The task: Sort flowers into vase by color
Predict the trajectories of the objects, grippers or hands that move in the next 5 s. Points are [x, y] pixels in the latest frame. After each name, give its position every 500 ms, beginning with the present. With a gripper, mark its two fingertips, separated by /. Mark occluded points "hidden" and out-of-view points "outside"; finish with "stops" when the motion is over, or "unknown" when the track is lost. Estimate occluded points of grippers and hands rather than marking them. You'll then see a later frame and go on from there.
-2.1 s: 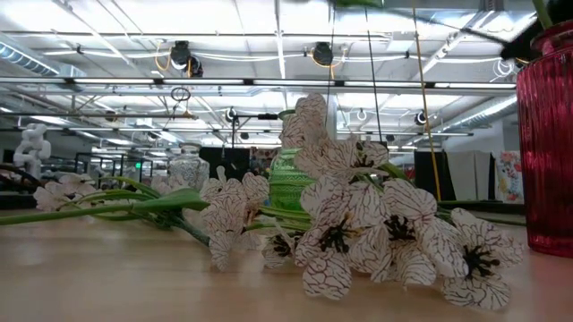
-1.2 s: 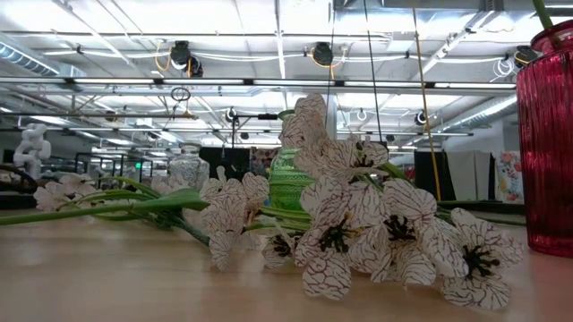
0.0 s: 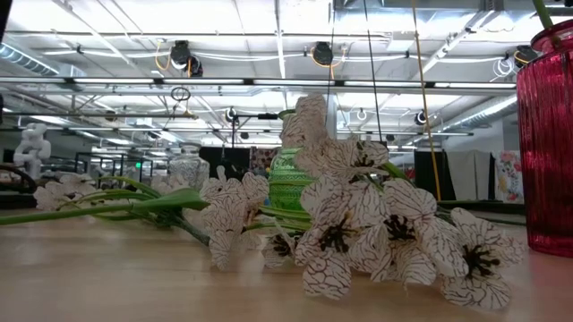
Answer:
robot's left gripper: outside outside outside outside outside outside outside outside outside stops

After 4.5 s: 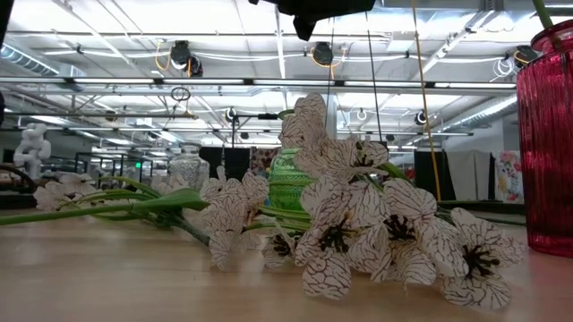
robot's left gripper: [369, 3]/[369, 2] [369, 3]/[369, 2] [363, 11]/outside [336, 5]/outside [319, 2]/outside [319, 3]/outside [319, 5]/outside [322, 2]/outside stops

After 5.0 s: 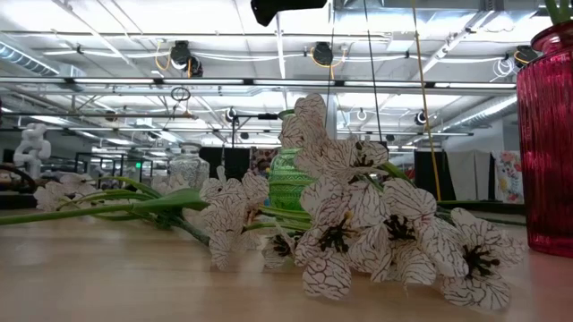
robot's left gripper: [322, 2]/outside [321, 12]/outside [321, 12]/outside [321, 12]/outside [321, 12]/outside [321, 12]/outside [321, 12]/outside [322, 11]/outside outside [333, 1]/outside [333, 2]/outside
robot's right gripper: outside outside outside outside outside outside outside outside [451, 23]/[461, 31] [434, 96]/[443, 100] [416, 128]/[421, 133]

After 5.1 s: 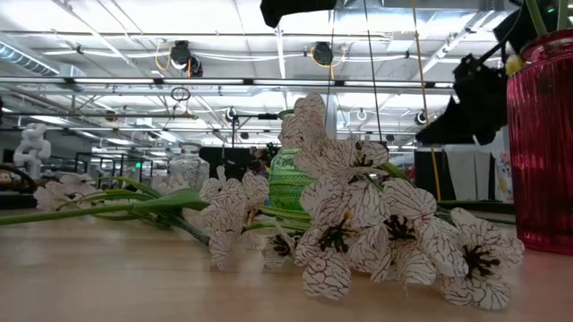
robot's left gripper: [332, 4]/outside [329, 7]/outside [313, 33]/[310, 9] [290, 55]/[286, 39] [238, 105]/[242, 109] [168, 147]/[171, 153] [140, 185]/[143, 195] [149, 196]/[153, 203] [153, 206]/[156, 210] [156, 210]/[158, 212] [157, 208]/[157, 209]
robot's right gripper: [417, 139]/[422, 143] [425, 183]/[427, 180] [424, 194]/[424, 188] [411, 193]/[411, 188] [404, 188]/[404, 183] [404, 188]/[404, 183] [404, 188]/[404, 183] [404, 188]/[404, 184] [404, 188]/[404, 184] [404, 188]/[404, 184] [401, 179]/[401, 176]

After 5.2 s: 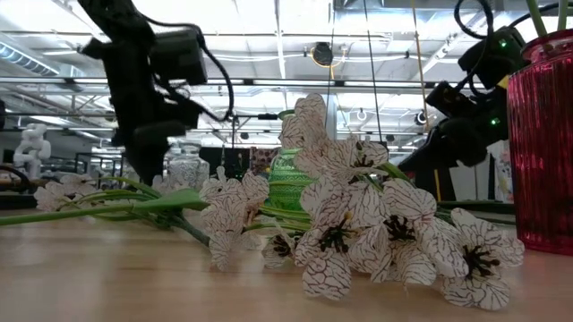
orange tulip: hidden [229, 108] [216, 42] [205, 16] [211, 9] [217, 8] [226, 9] [245, 12] hidden hidden hidden
robot's left gripper: [157, 190]/[158, 190] [170, 119]/[170, 118] [209, 28]/[209, 27] outside outside outside outside outside outside outside outside
robot's right gripper: [399, 168]/[399, 166] [394, 144]/[395, 145] [383, 117]/[386, 123] [380, 105]/[383, 113] [378, 84]/[384, 90] [365, 84]/[370, 89] [366, 88]/[371, 92] [366, 84]/[371, 87] [364, 60]/[368, 68] [366, 24]/[366, 38] outside/[357, 11]

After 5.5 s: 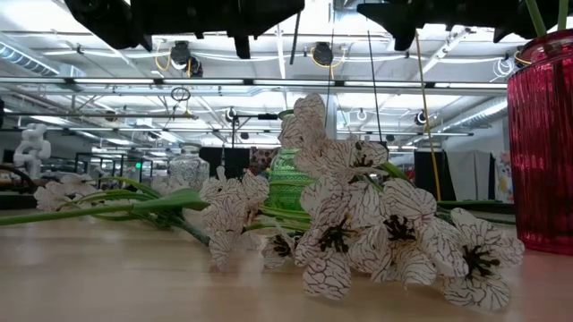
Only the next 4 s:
orange tulip: [296, 27] [310, 31] [323, 34] [331, 35] [333, 38] stops
robot's left gripper: [302, 3]/[302, 2] [317, 31]/[317, 30] [317, 54]/[317, 53] [316, 68]/[316, 67] [314, 80]/[315, 79] stops
robot's right gripper: outside/[357, 9] outside/[357, 9] outside/[357, 10] outside/[357, 10] [357, 2]/[356, 18] outside/[357, 14] outside outside outside

